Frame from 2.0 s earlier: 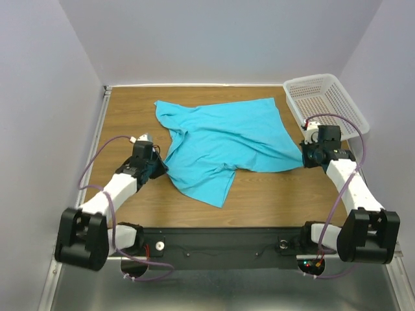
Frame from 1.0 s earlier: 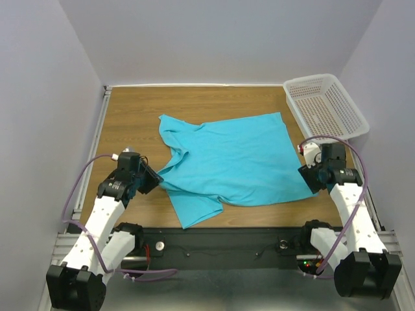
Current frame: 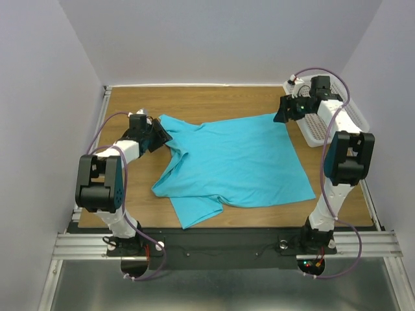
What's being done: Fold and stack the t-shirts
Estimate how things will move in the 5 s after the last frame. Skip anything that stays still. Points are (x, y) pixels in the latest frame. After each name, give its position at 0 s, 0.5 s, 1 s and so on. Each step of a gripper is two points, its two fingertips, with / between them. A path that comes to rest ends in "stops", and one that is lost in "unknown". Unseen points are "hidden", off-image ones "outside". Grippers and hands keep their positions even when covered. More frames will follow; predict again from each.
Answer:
left gripper: (171, 139)/(159, 121) (166, 138)/(160, 125) (163, 137)/(162, 132) (155, 138)/(155, 136) (151, 138)/(151, 136) (150, 137)/(150, 134) (149, 136)/(149, 133) stops
right gripper: (274, 121)/(282, 105) (273, 117)/(281, 101) (272, 117)/(281, 101) (271, 113)/(278, 98) (265, 116)/(266, 102) (265, 113)/(266, 99) (265, 110)/(266, 96) (265, 109)/(266, 96) (266, 111)/(267, 100) (267, 112)/(268, 106) (267, 111)/(268, 109)

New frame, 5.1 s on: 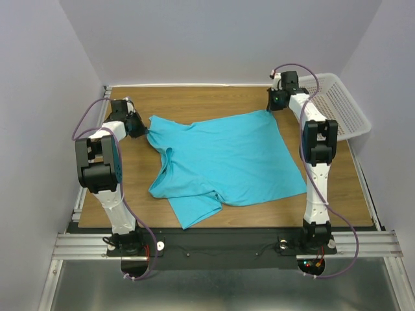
turquoise t-shirt: (224, 163) (224, 161) (224, 162) (224, 162) (224, 162) (224, 162) (224, 162) (222, 161) (219, 158) (213, 137) (205, 72)
left gripper: (148, 133)/(148, 130) (147, 132)/(147, 129) (143, 119)/(148, 115) (146, 128)/(153, 124) (148, 129)/(155, 126) (151, 129)/(156, 127) (151, 127)/(154, 126) (149, 122)/(151, 120) (146, 113)/(148, 111) (140, 95)/(142, 93) (111, 49)/(111, 47)
right gripper: (267, 111)/(268, 108) (268, 106)/(269, 104) (266, 109)/(267, 107) (266, 109)/(267, 107) (266, 109)/(267, 107) (266, 109)/(267, 107) (266, 109)/(267, 107) (266, 108)/(267, 106) (266, 105)/(267, 103) (270, 75)/(271, 72) (307, 26)/(308, 23)

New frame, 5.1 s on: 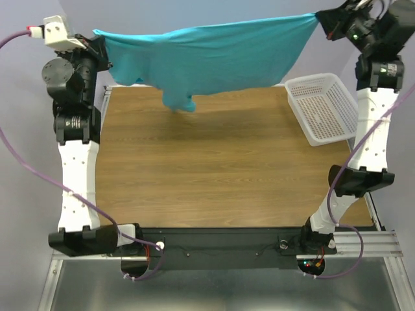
turquoise t-shirt: (204, 58) (215, 80) (217, 135) (213, 158) (212, 149) stops
left gripper: (104, 39)/(103, 36) (83, 41)/(81, 39) (128, 78)/(127, 76) (153, 108)/(154, 106) (155, 108)/(157, 106) (153, 110)/(155, 108) (152, 113)/(153, 111) (150, 111)/(151, 109) (149, 112)/(150, 110) (148, 116)/(150, 114) (148, 117)/(150, 115)
right gripper: (316, 16)/(316, 13) (352, 7)/(353, 4) (306, 62)/(307, 59) (272, 98)/(273, 96) (268, 96)/(269, 94) (268, 95)/(270, 93) (269, 93)/(271, 91) (271, 90)/(273, 89) (273, 90)/(274, 88) (273, 94)/(275, 92) (274, 94)/(275, 92)

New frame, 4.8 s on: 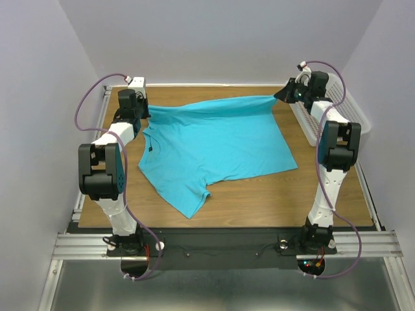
left gripper: (148, 117)/(150, 115) (149, 116)/(150, 114) (149, 115)/(150, 113) (150, 116)/(151, 114) (151, 118)/(152, 116) (152, 121)/(154, 119) (152, 125)/(154, 123) (154, 126)/(155, 124) (155, 129)/(156, 127) (155, 133)/(157, 132) (152, 136)/(159, 135)
right gripper: (274, 97)/(275, 95) (273, 92)/(275, 90) (272, 93)/(273, 91) (271, 95)/(272, 93) (271, 96)/(272, 94) (271, 98)/(272, 96) (272, 100)/(273, 98) (273, 102)/(274, 100) (274, 103)/(275, 101) (279, 106)/(274, 100) (281, 112)/(273, 105)

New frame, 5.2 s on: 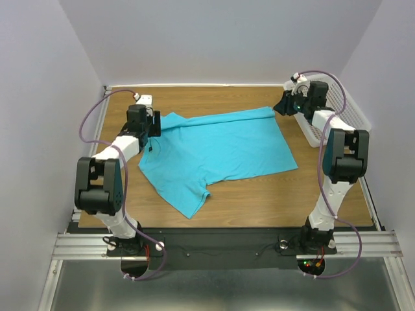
left gripper: (150, 136)/(160, 135) (144, 127)/(156, 122) (147, 125)/(155, 120) (149, 122)/(152, 119) (149, 122)/(152, 119) (148, 119)/(150, 117) (152, 128)/(155, 125) (155, 137)/(160, 133) (152, 135)/(160, 126) (163, 126)/(173, 124) (165, 123)/(173, 122)
right gripper: (281, 115)/(273, 108) (284, 119)/(274, 111) (284, 124)/(274, 116) (284, 128)/(273, 119) (284, 128)/(273, 120) (284, 130)/(272, 121) (284, 132)/(273, 123) stops

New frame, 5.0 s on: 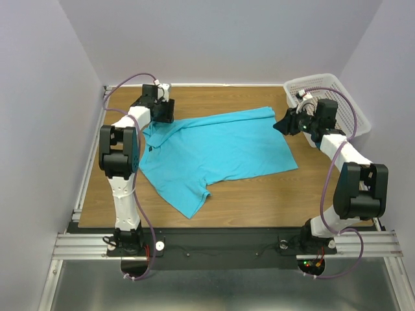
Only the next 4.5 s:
left gripper: (165, 123)/(173, 122) (170, 125)/(175, 124) (173, 127)/(176, 124) (169, 133)/(177, 133) (165, 139)/(178, 141) (150, 121)/(160, 119) (155, 121)/(164, 118) (159, 120)/(167, 118) stops
right gripper: (284, 135)/(273, 126) (285, 135)/(273, 126) (285, 135)/(274, 126) (286, 135)/(275, 126) (286, 135)/(275, 126) (286, 135)/(274, 127) (285, 138)/(273, 130) (281, 142)/(270, 136) (278, 145)/(268, 142) (276, 145)/(267, 143)

